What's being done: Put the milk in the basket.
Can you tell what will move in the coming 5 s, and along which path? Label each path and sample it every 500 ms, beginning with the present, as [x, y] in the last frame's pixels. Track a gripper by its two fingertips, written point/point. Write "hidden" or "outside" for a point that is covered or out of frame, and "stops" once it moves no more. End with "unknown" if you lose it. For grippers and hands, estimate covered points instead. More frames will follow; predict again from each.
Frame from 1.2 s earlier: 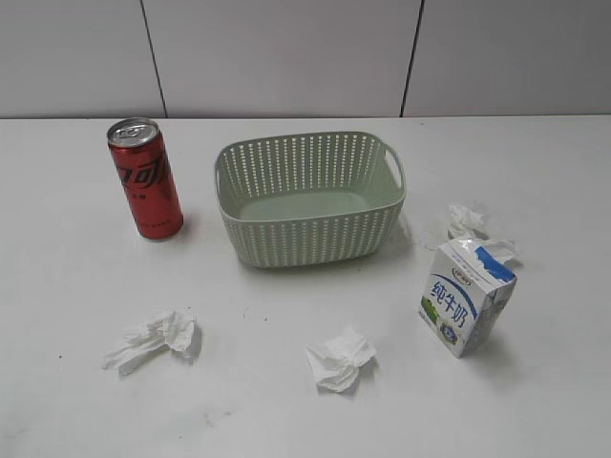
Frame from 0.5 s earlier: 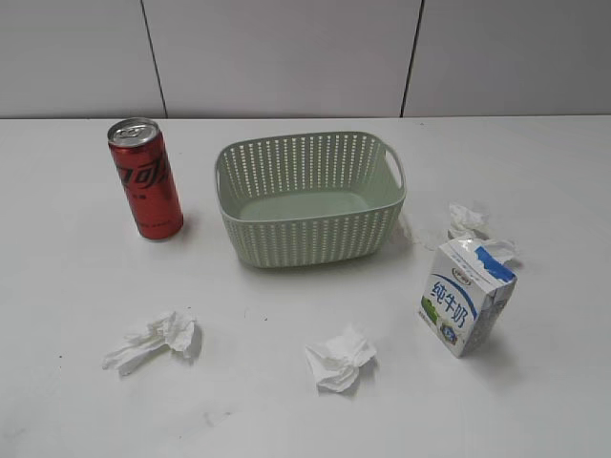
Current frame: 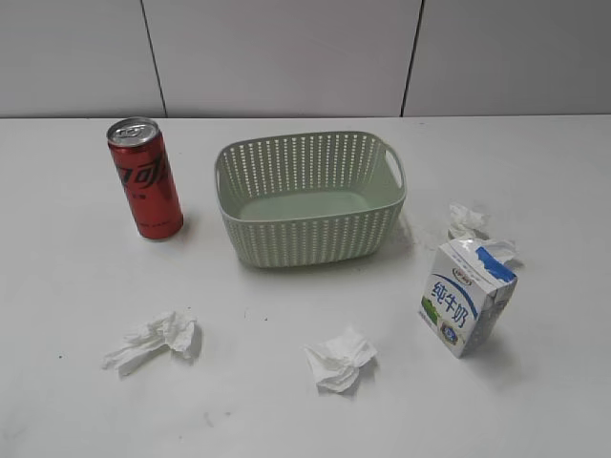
white and blue milk carton: [468, 297] [468, 297] [468, 297] [471, 292] [475, 284] [464, 212] [396, 112] [361, 145] [340, 186] stops
robot's right gripper: outside [521, 193]/[582, 168] [461, 262]/[513, 237] [442, 309]/[488, 284] [449, 309]/[475, 295] [448, 215]/[477, 202] [381, 83]/[409, 76] [330, 188]/[351, 179] [314, 172]/[356, 153] [361, 21]/outside [549, 144]/outside

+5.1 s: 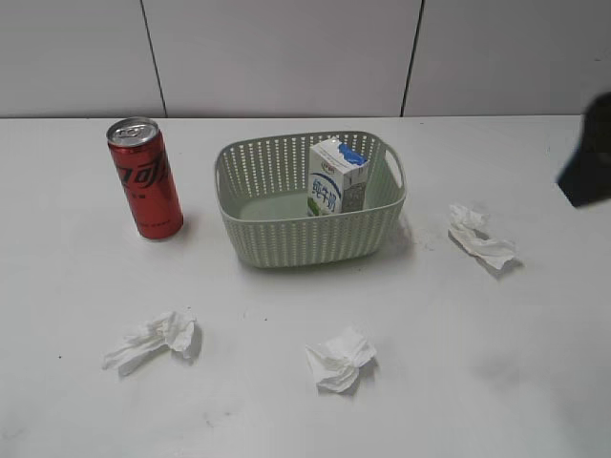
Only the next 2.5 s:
robot's right gripper: [587, 186]/outside outside outside stops

